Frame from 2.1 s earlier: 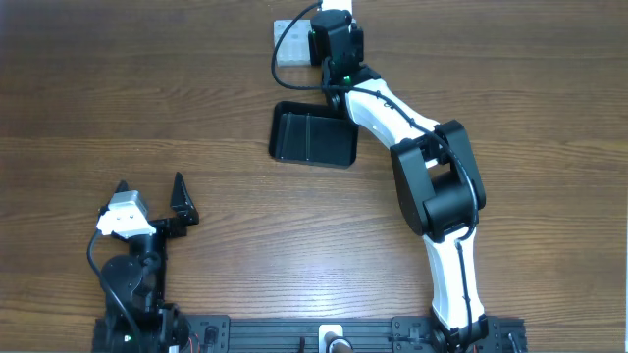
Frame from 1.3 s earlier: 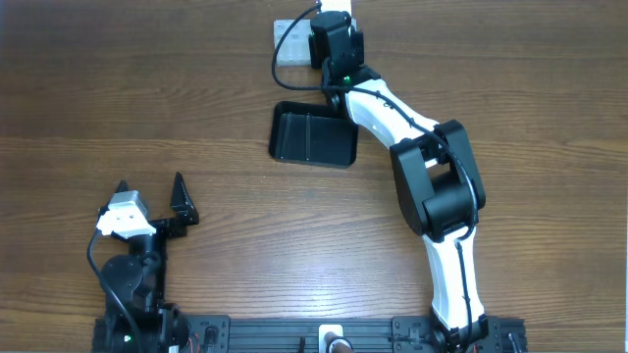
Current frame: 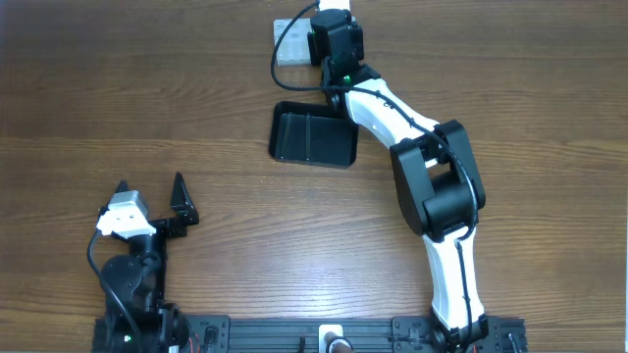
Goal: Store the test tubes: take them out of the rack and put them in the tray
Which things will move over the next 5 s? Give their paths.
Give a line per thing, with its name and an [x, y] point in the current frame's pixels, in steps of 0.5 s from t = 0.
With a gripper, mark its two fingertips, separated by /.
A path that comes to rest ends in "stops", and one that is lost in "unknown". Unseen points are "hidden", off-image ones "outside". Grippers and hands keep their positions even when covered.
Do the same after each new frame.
clear test tube: hidden hidden hidden [358, 96] [347, 109] [342, 122] [338, 136] [337, 140] stops
robot's right gripper: [334, 24]/[337, 23] [335, 11]/[338, 10] outside [355, 54]/[358, 53] [350, 86]/[353, 86] [341, 114]/[343, 114] [343, 117]/[345, 118] [342, 120]/[344, 120] [342, 123]/[344, 124] stops

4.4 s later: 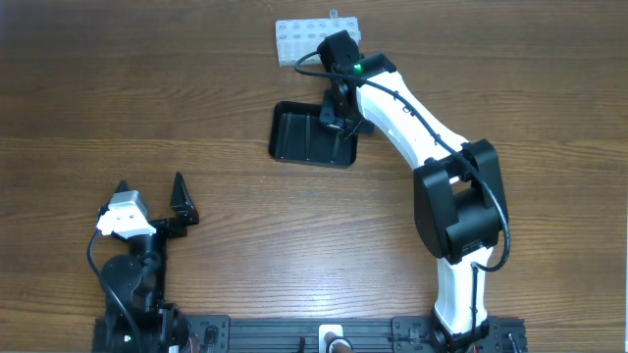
robot's right gripper: [342, 124]/[344, 125] [340, 125]/[345, 126] [330, 114]/[348, 117] [309, 44]/[355, 50] [324, 0]/outside [322, 7]/[367, 0] [320, 14]/[362, 7] [319, 16]/[358, 10] [324, 16]/[343, 13] [327, 16]/[341, 13] [328, 12]/[338, 10]

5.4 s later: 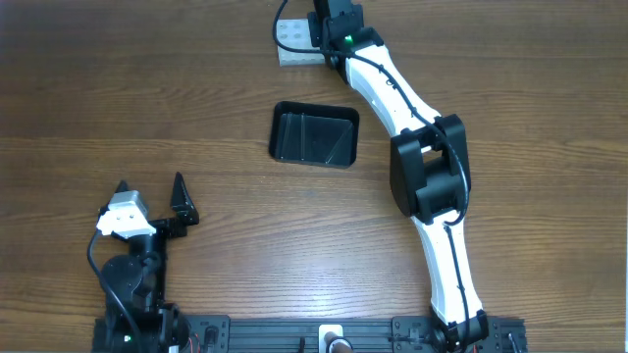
robot's right gripper: [329, 14]/[338, 12] [331, 1]/outside [321, 6]/[349, 0] [319, 1]/outside [326, 10]/[356, 5] [330, 9]/[355, 5] [344, 10]/[345, 10] [343, 7]/[345, 7] outside outside [353, 27]/[356, 27]

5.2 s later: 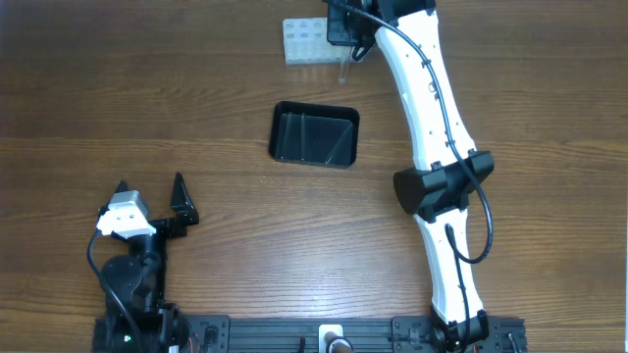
clear test tube: [344, 62] [333, 95] [329, 124] [327, 133] [325, 137] [322, 139] stops
robot's right gripper: [345, 34]/[348, 34] [332, 65]/[335, 65] [329, 99]/[331, 99] [327, 112]/[330, 112] [325, 118]/[327, 118] [323, 121]/[325, 121] [318, 122]/[329, 122] [306, 118]/[343, 117] [312, 83]/[363, 73] [362, 58]/[423, 44] [455, 113]/[525, 109]

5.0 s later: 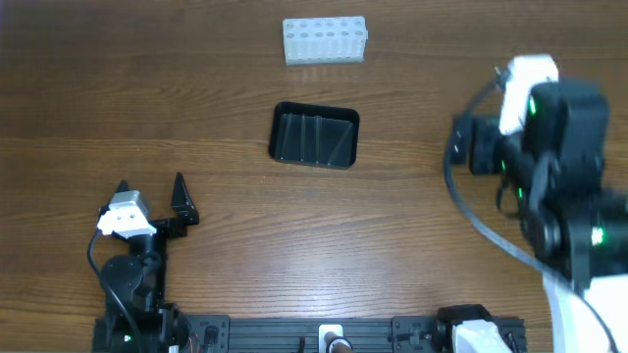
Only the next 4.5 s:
robot's right gripper: [455, 113]/[525, 109] [447, 165]/[506, 166] [439, 167]/[496, 168] [429, 183]/[480, 184] [433, 179]/[487, 180] stops

